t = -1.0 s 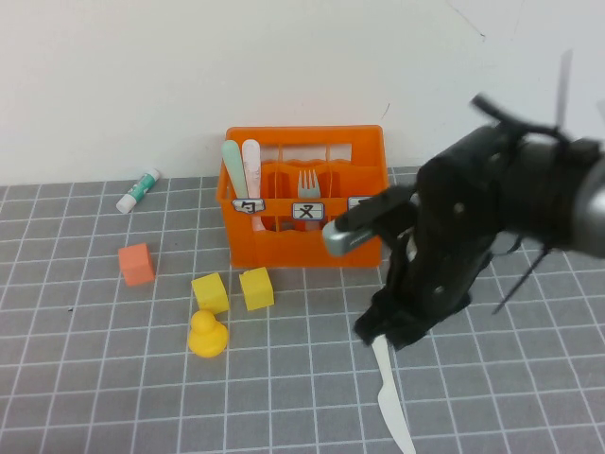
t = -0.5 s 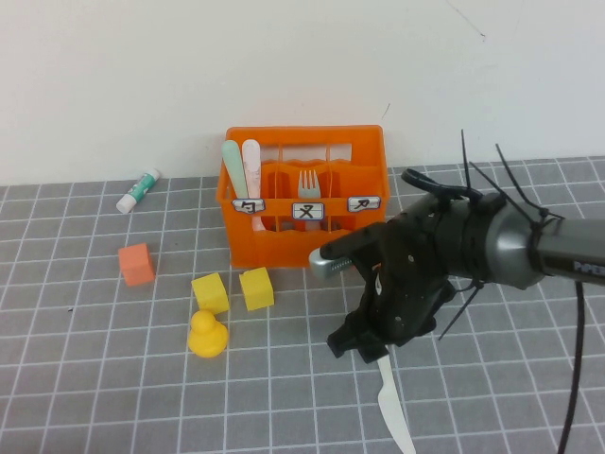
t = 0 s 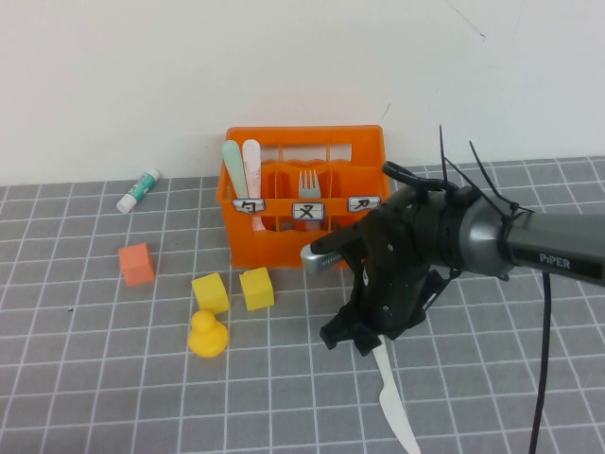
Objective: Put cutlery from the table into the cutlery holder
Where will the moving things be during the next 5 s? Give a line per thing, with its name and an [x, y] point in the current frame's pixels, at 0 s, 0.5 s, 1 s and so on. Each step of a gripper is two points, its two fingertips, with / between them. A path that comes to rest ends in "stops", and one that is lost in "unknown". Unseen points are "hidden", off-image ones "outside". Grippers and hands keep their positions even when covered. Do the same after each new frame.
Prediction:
white plastic knife: [391, 389] [382, 372] [363, 335] [329, 197] [334, 104] [342, 110] [340, 157] [337, 204] stops
grey plastic fork: [309, 204] [309, 204] [309, 204] [309, 204] [309, 204] [308, 204] [307, 204] [306, 204] [302, 205] [298, 206] [296, 206]
robot's right gripper: [364, 349]/[388, 336] [375, 364]/[388, 354] [313, 294]/[326, 281] [287, 139]/[303, 129] [334, 19]/[351, 11] [322, 91]/[336, 84] [318, 97]/[344, 85] [402, 49]/[427, 38] [603, 181]/outside outside outside

